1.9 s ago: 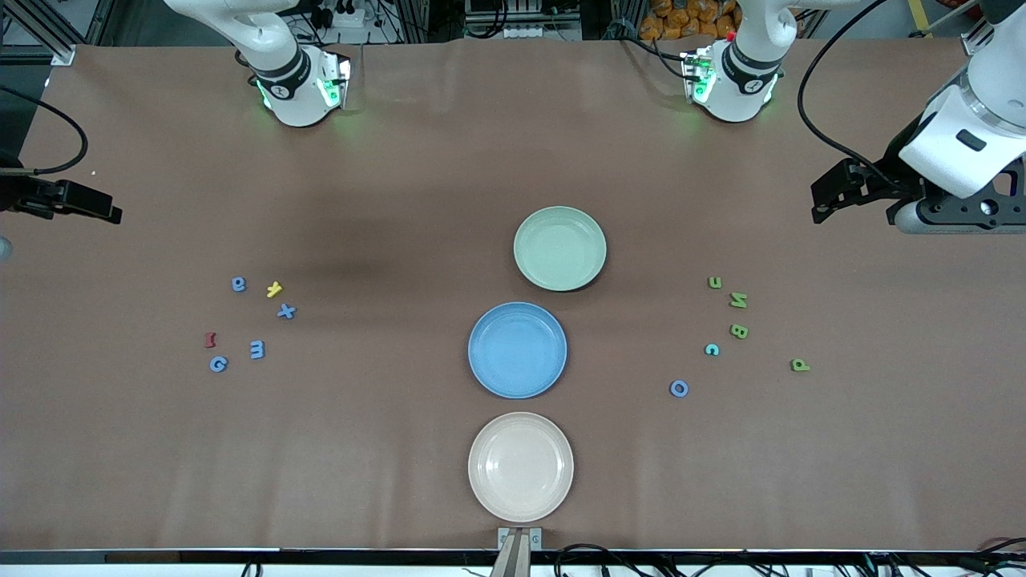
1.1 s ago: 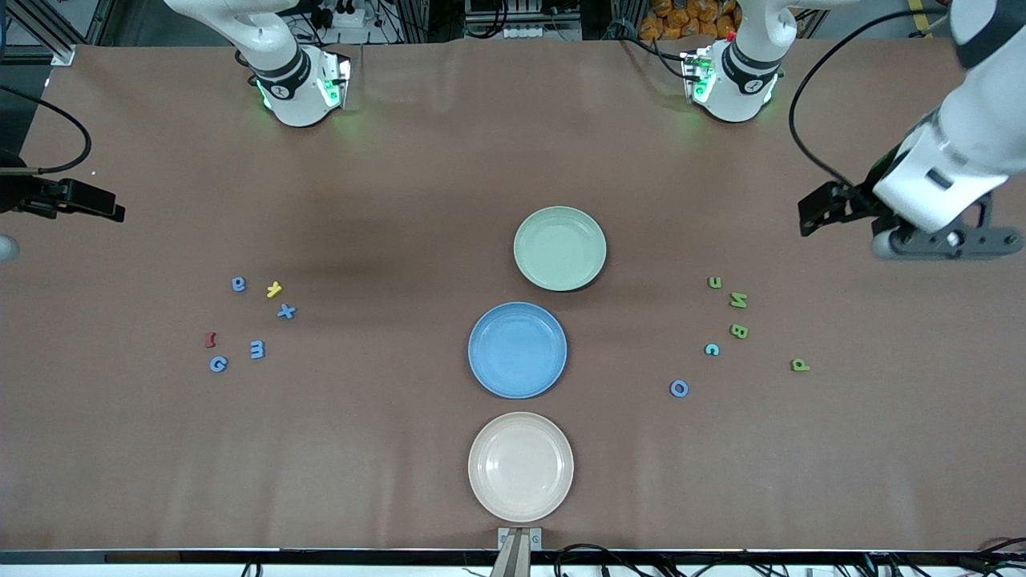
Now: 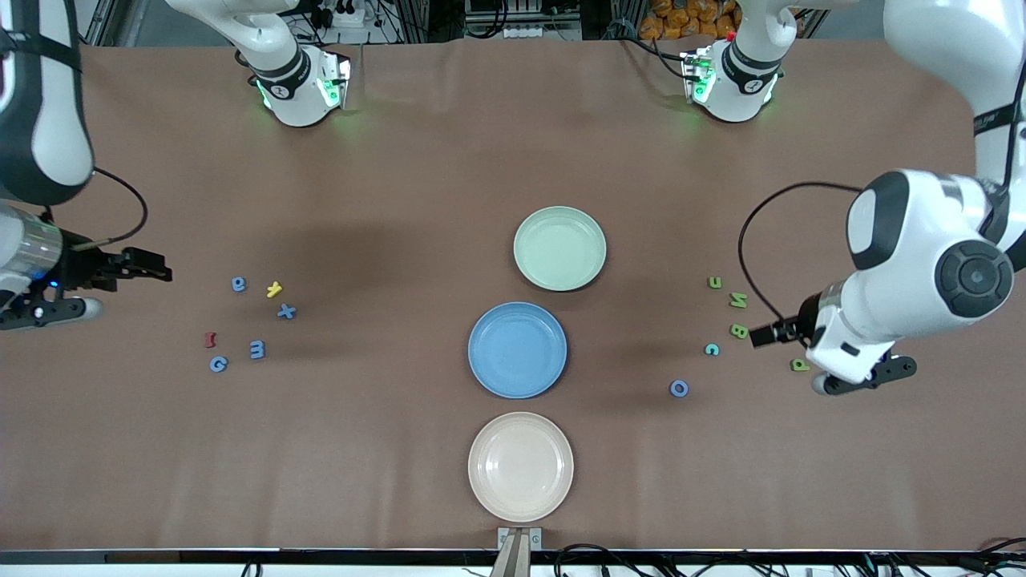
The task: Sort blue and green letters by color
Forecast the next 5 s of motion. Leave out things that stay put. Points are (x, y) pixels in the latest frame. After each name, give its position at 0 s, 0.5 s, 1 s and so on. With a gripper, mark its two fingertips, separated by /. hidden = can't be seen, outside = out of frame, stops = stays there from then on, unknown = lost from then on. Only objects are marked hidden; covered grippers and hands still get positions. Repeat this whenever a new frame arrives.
green letter P: (800, 365) (800, 365) (800, 365) (800, 365) (800, 365) (800, 365) (800, 365) (800, 365) (800, 363) (785, 366) (766, 371)
robot's left gripper: (758, 340)/(808, 327) (771, 377)/(805, 345) (803, 384)/(824, 345) (810, 387)/(816, 343) (816, 393)/(813, 350) (818, 384)/(814, 342) (811, 389)/(808, 348) (802, 389)/(801, 347) (802, 388)/(801, 350) (806, 381)/(805, 369) (807, 387)/(805, 375)
robot's right gripper: (119, 286)/(170, 276) (163, 300)/(209, 290) (183, 296)/(225, 285) (195, 301)/(236, 289) (199, 297)/(238, 284) (205, 291)/(244, 278) (209, 289)/(246, 277) (219, 289)/(246, 280) (230, 291)/(255, 283) (226, 291)/(256, 281) (218, 288)/(248, 280)

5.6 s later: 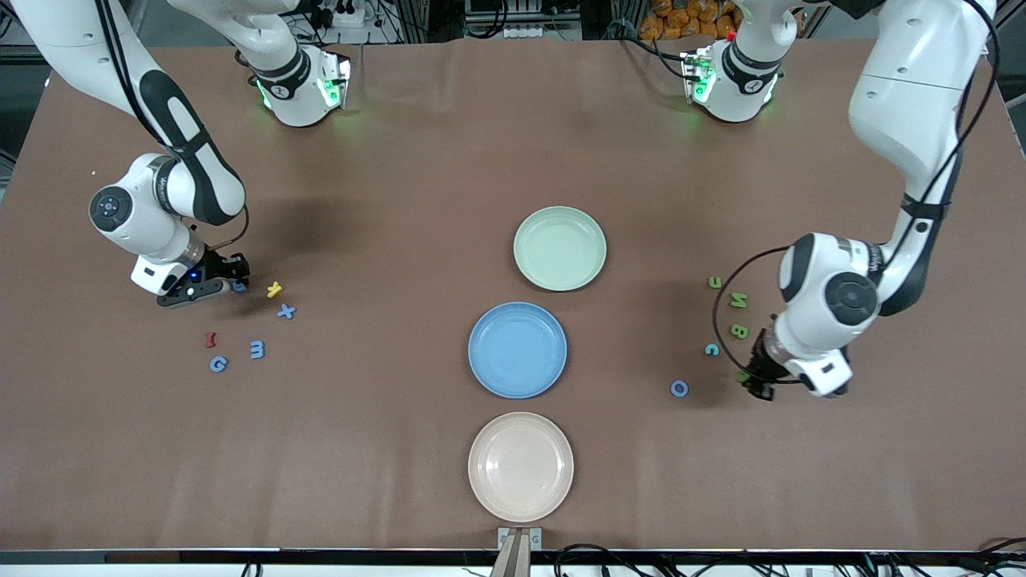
green letter P: (744, 377) hidden hidden hidden hidden hidden (551, 274) stops
blue letter g: (239, 284) (237, 287) (236, 287) (235, 288) (230, 296) (270, 309) (341, 322) (405, 339) (449, 343) (472, 344) (496, 346)
robot's left gripper: (746, 386)/(747, 374) (656, 355)/(661, 344) (605, 319)/(612, 310) (571, 291)/(578, 282) (559, 285)/(571, 270) (568, 306)/(592, 272) (641, 347)/(664, 312) (661, 353)/(687, 320) (683, 361)/(711, 329) (725, 376)/(752, 340) (761, 383)/(787, 347)
robot's right gripper: (221, 288)/(245, 281) (225, 288)/(242, 283) (228, 287)/(240, 284) (228, 287)/(240, 284) (223, 293)/(234, 290) (247, 310)/(260, 308) (331, 318)/(344, 318) (399, 335)/(412, 336) (445, 341)/(458, 343) (486, 342)/(499, 344) (501, 332)/(518, 335)

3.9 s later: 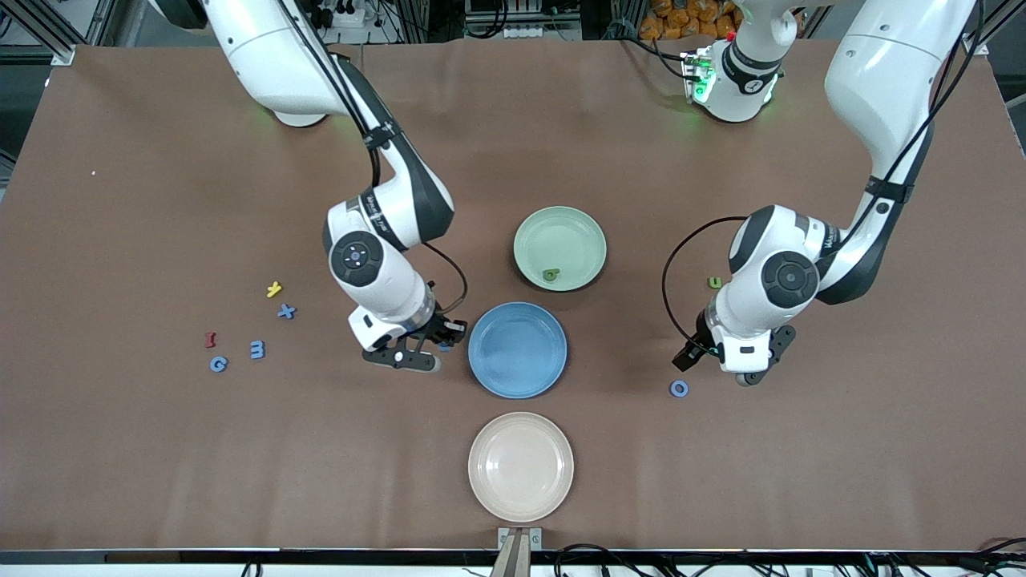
blue letter g: (446, 343) (469, 344) (492, 345) (508, 346) stops
robot's left gripper: (680, 360)/(708, 328) (710, 371)/(737, 337) (764, 384)/(789, 348) (763, 378)/(790, 341) (770, 376)/(798, 338) (788, 354)/(826, 322) (788, 314)/(832, 291) (742, 311)/(784, 294) (725, 316)/(766, 301) (696, 314)/(737, 301) (684, 303)/(723, 295)
robot's right gripper: (440, 340)/(453, 342) (481, 343)/(493, 345) (501, 334)/(514, 337) (489, 323)/(530, 331) (428, 340)/(472, 343) (342, 362)/(388, 358) (260, 373)/(307, 365) (230, 366)/(277, 358) (215, 358)/(259, 351) (219, 350)/(262, 345) (224, 348)/(266, 344)

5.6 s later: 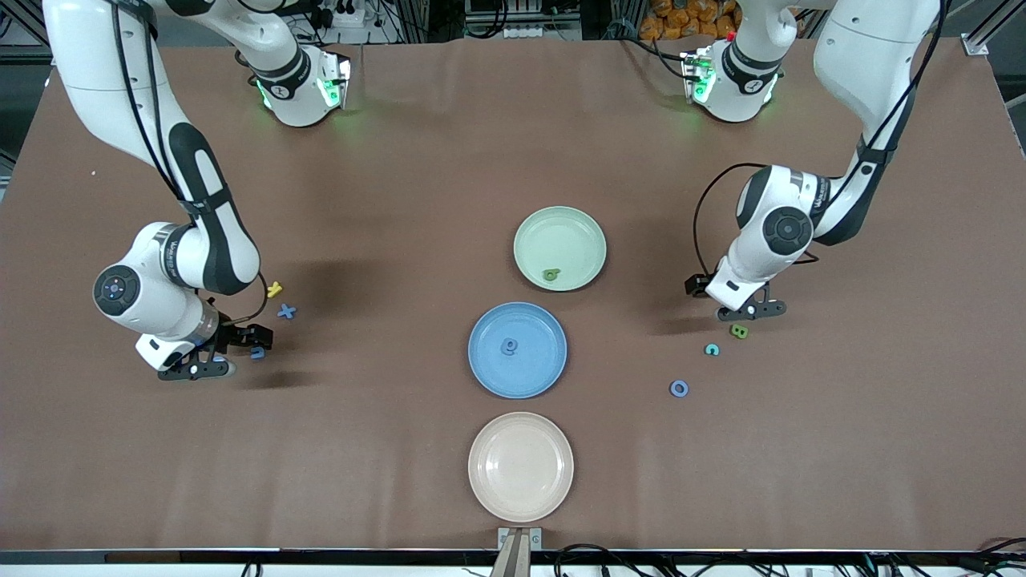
blue letter E: (256, 349) (256, 349) (256, 349) (256, 349) (256, 351) (255, 359) (269, 363) (344, 355) (412, 343) (455, 338) (490, 338)
robot's left gripper: (695, 294)/(735, 289) (697, 282)/(738, 278) (695, 284)/(735, 280) (694, 284)/(734, 281) (695, 284)/(732, 281) (705, 286)/(717, 285) (696, 298)/(708, 296) (618, 281)/(629, 278) (562, 241)/(573, 238) (547, 242)/(571, 236) (572, 281)/(608, 264)
robot's right gripper: (226, 350)/(268, 345) (232, 351)/(273, 347) (239, 352)/(272, 348) (245, 352)/(268, 350) (252, 353)/(263, 352) (249, 359)/(261, 357) (263, 364)/(275, 363) (345, 358)/(356, 360) (415, 337)/(427, 339) (448, 339)/(460, 341) (485, 338)/(497, 339)

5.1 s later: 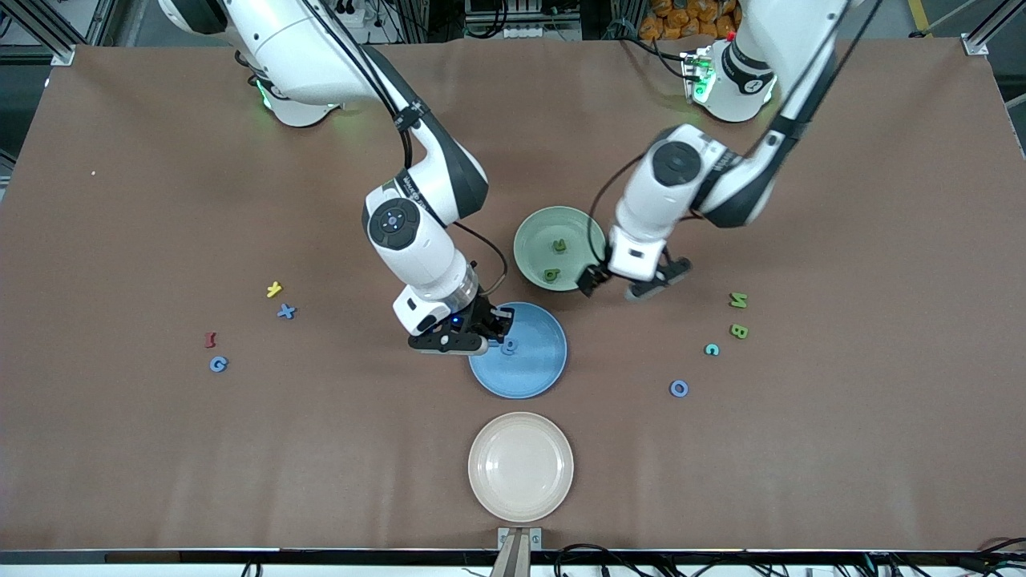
blue letter E: (495, 338) (523, 340) stops
green letter N: (737, 300) hidden hidden hidden hidden (737, 300) (737, 300) (737, 300) (737, 300) hidden (699, 305)
robot's left gripper: (585, 291)/(620, 273) (650, 322)/(687, 306) (683, 319)/(723, 310) (709, 313)/(750, 314) (725, 309)/(766, 314) (729, 301)/(771, 307) (728, 300)/(769, 306) (726, 300)/(767, 305) (731, 303)/(753, 305) (721, 304)/(737, 303) (696, 310)/(711, 308)
robot's right gripper: (489, 338)/(501, 338) (490, 328)/(525, 329) (449, 340)/(493, 341) (366, 368)/(410, 354) (303, 381)/(341, 352) (269, 362)/(304, 329) (276, 342)/(309, 309) (280, 338)/(306, 304) (266, 337)/(290, 301) (269, 332)/(293, 297) (272, 328)/(296, 294)

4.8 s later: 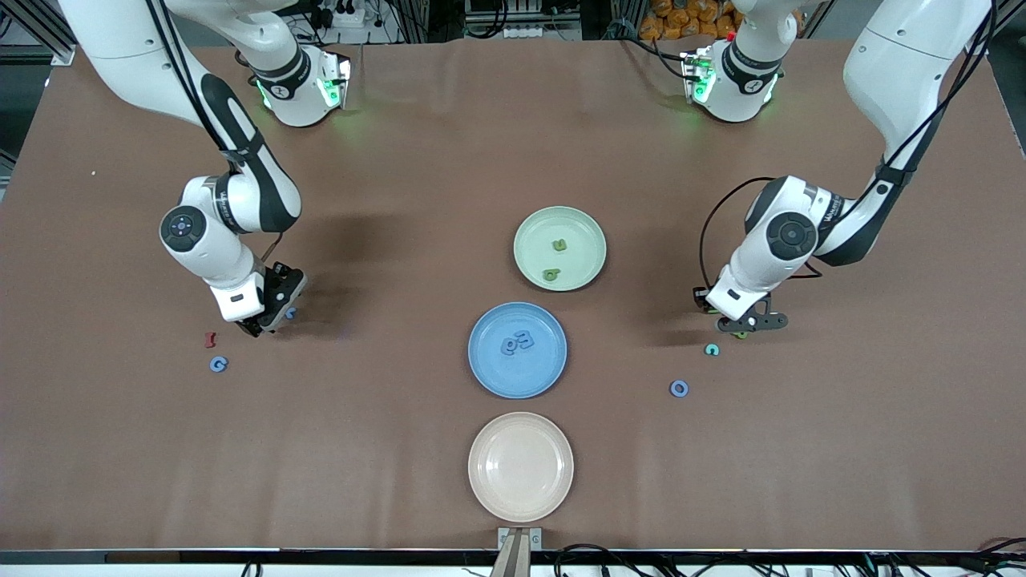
green letter N: (713, 306) (680, 303) (627, 285) (571, 261) hidden (547, 237) stops
robot's left gripper: (707, 308)/(722, 307) (673, 307)/(688, 304) (623, 290)/(637, 286) (567, 259)/(581, 254) (545, 239)/(566, 229) (574, 288)/(608, 266) (641, 333)/(668, 302) (705, 365)/(722, 328) (716, 362)/(731, 326) (727, 359)/(741, 323) (726, 355)/(738, 320)
robot's right gripper: (271, 330)/(295, 295) (274, 328)/(297, 294) (281, 324)/(294, 305) (276, 320)/(284, 309) (269, 332)/(278, 321) (306, 348)/(318, 339) (368, 358)/(382, 353) (425, 348)/(440, 346) (482, 319)/(497, 320) (518, 317)/(532, 318) (515, 331)/(539, 332)

